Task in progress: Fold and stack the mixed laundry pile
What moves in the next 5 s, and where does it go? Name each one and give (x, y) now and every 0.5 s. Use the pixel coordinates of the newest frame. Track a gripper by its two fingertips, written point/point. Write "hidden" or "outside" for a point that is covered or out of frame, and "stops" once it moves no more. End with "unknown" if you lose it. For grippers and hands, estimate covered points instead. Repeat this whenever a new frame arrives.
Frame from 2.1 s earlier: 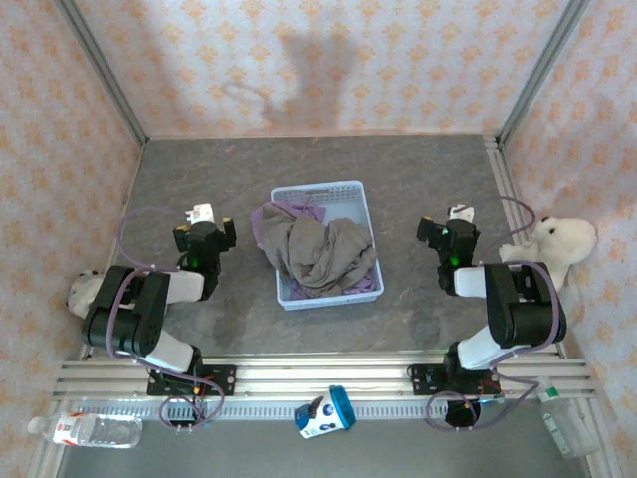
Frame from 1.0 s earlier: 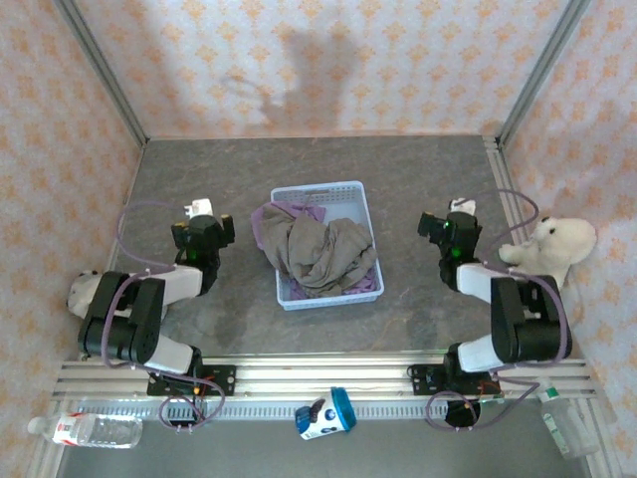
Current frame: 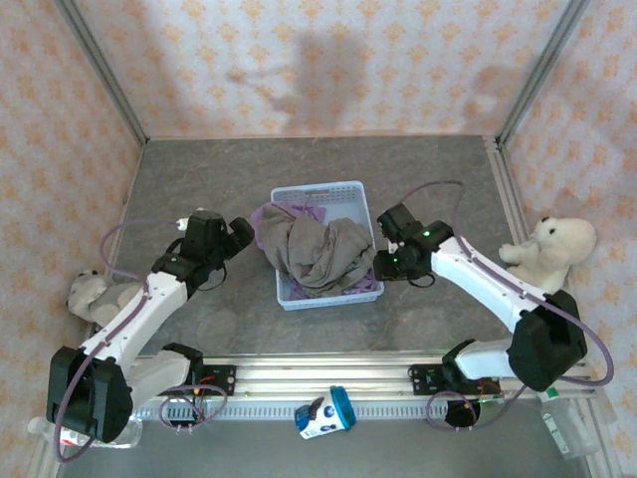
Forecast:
light blue plastic basket: (326, 245) (322, 243) (328, 241) (369, 217) (430, 188) (438, 190) stops
gray drawstring shorts: (317, 251) (315, 249) (322, 247) (361, 219) (420, 188) (428, 191) (430, 184) (395, 172) (306, 180) (273, 220) (280, 241)
purple garment: (316, 249) (313, 248) (320, 246) (360, 220) (419, 189) (426, 191) stops
robot's left gripper: (218, 250)/(245, 229) (231, 259)/(256, 236) (242, 253)/(268, 230) (237, 255)/(263, 232) (233, 260)/(261, 238) (235, 259)/(263, 238) (226, 256)/(255, 235) (216, 252)/(240, 225) (203, 260)/(224, 230) (192, 271)/(215, 241) (224, 287)/(249, 264)
robot's right gripper: (382, 273)/(398, 272) (383, 266)/(384, 266) (379, 269)/(389, 267) (427, 234)/(428, 234) (486, 220)/(501, 218) (421, 182)/(448, 191) (419, 179)/(419, 179) (390, 108)/(390, 108) (305, 91)/(305, 91) (319, 189)/(333, 192) (365, 218)/(380, 221)

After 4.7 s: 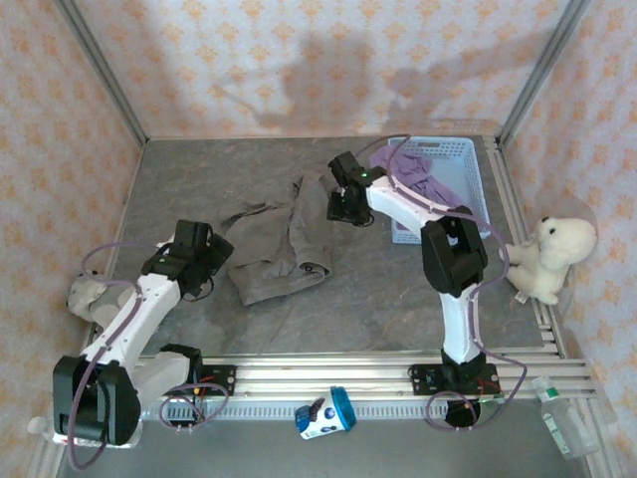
light blue plastic basket: (438, 190) (446, 189) (455, 188) (463, 187) stops
gray drawstring shorts: (280, 241) (280, 241) (280, 241) (280, 241) (276, 204) (285, 202) (289, 211) (287, 213) (287, 215) (290, 216) (294, 214)
purple garment: (426, 191) (434, 192) (442, 193) (450, 193) stops
robot's left gripper: (200, 277)/(223, 250) (227, 289)/(253, 266) (233, 305)/(255, 286) (245, 300)/(256, 289) (241, 223)/(241, 222) (206, 97)/(206, 97) (226, 288)/(252, 265) (240, 263)/(256, 249) (277, 289)/(295, 280) (293, 253)/(320, 241) (225, 247)/(249, 233)
robot's right gripper: (334, 216)/(349, 218) (391, 214)/(406, 217) (335, 223)/(358, 221) (300, 266)/(315, 262) (318, 206)/(318, 206) (343, 95)/(343, 95) (389, 241)/(405, 248) (346, 250)/(359, 255) (354, 240)/(366, 245) (351, 208)/(364, 211) (333, 259)/(343, 262)

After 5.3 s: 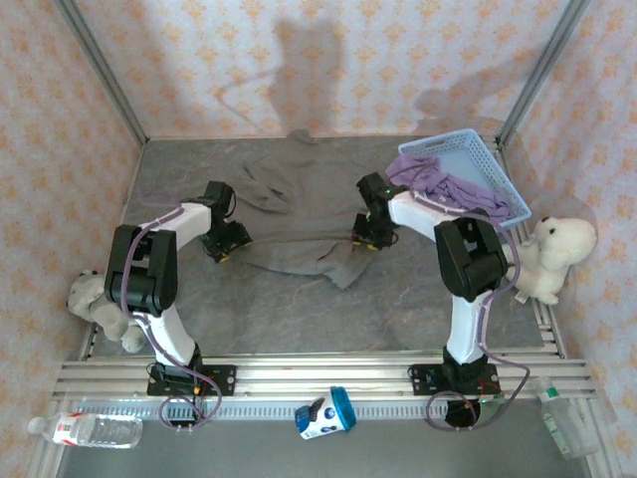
gray drawstring shorts: (296, 212) (304, 207) (304, 207) (303, 208) (300, 216) (292, 237) (291, 238) (289, 242) (290, 233) (298, 217) (301, 211)
robot's left gripper: (227, 255)/(244, 245) (237, 291)/(256, 278) (242, 229)/(254, 220) (229, 246)/(242, 239) (222, 272)/(234, 265) (200, 285)/(223, 269) (204, 316)/(218, 304) (209, 298)/(209, 298) (185, 239)/(185, 239) (225, 151)/(225, 151) (225, 186)/(246, 176)
robot's right gripper: (358, 242)/(369, 245) (369, 214)/(384, 215) (371, 267)/(389, 271) (367, 255)/(373, 257) (387, 264)/(387, 264) (388, 279)/(388, 279) (382, 285)/(382, 285) (381, 290)/(381, 290) (368, 287)/(368, 287) (380, 221)/(380, 221) (371, 189)/(386, 199)

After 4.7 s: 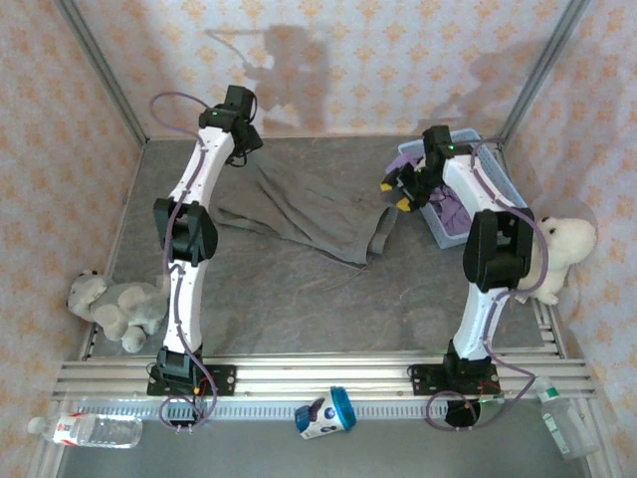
robot's left gripper: (231, 154)/(249, 144) (224, 198)/(244, 189) (226, 216)/(242, 209) (226, 216)/(229, 214) (215, 215)/(230, 208) (219, 221)/(231, 216) (215, 217)/(230, 211) (214, 207)/(226, 201) (218, 208)/(224, 206) (210, 213)/(210, 213) (197, 236)/(214, 231)
robot's right gripper: (384, 190)/(396, 204) (353, 224)/(370, 231) (359, 245)/(370, 248) (383, 230)/(383, 230) (374, 240)/(387, 245) (373, 225)/(385, 229) (378, 234)/(388, 238) stops

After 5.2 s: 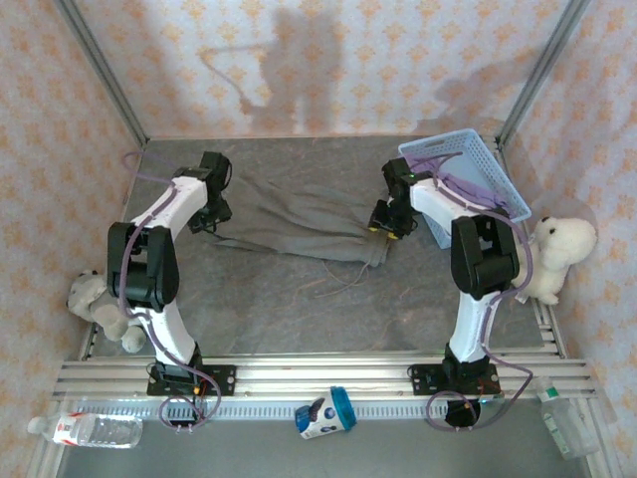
gray drawstring shorts: (297, 219) (296, 221) (289, 244) (285, 250) (291, 251) (319, 253) (321, 253) (323, 251) (325, 249) (325, 247) (319, 247)
robot's left gripper: (199, 227)/(216, 220) (239, 231)/(252, 224) (224, 271)/(238, 262) (196, 260)/(215, 242) (201, 258)/(216, 243) (282, 248)/(285, 247) (341, 254)/(341, 254) (360, 234)/(362, 234) (277, 274)/(278, 274) (277, 279)/(278, 279) (267, 282)/(268, 282)
robot's right gripper: (375, 229)/(388, 234) (371, 228)/(386, 234) (363, 226)/(395, 236) (357, 242)/(377, 245) (370, 241)/(373, 242) (392, 226)/(395, 226) (395, 223)/(399, 223) (396, 207)/(399, 208) (391, 209)/(394, 209) (367, 205)/(370, 206) (293, 198)/(312, 205)

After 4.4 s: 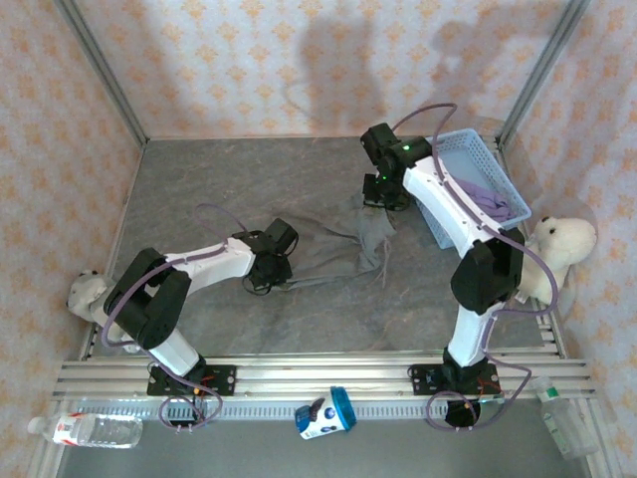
gray drawstring shorts: (326, 247) (320, 247) (314, 246) (311, 246) (309, 247) (307, 249) (305, 249) (304, 251) (304, 252) (296, 243) (239, 218)
robot's left gripper: (277, 280)/(278, 280) (275, 280)/(275, 280) (242, 270)/(265, 261) (268, 245)/(284, 238) (260, 260)/(272, 256) (263, 226)/(279, 224) (284, 230)/(302, 226) (294, 269)/(308, 265) (280, 258)/(309, 253) (297, 250)/(325, 248) (227, 214)/(249, 200)
robot's right gripper: (377, 205)/(381, 205) (301, 205)/(321, 212) (335, 193)/(351, 200) (343, 208)/(350, 210) (340, 220)/(344, 222) (342, 253)/(348, 255) (334, 226)/(342, 229) (342, 238)/(350, 241) (352, 217)/(371, 223) (379, 218)/(410, 229) (401, 195)/(436, 211)

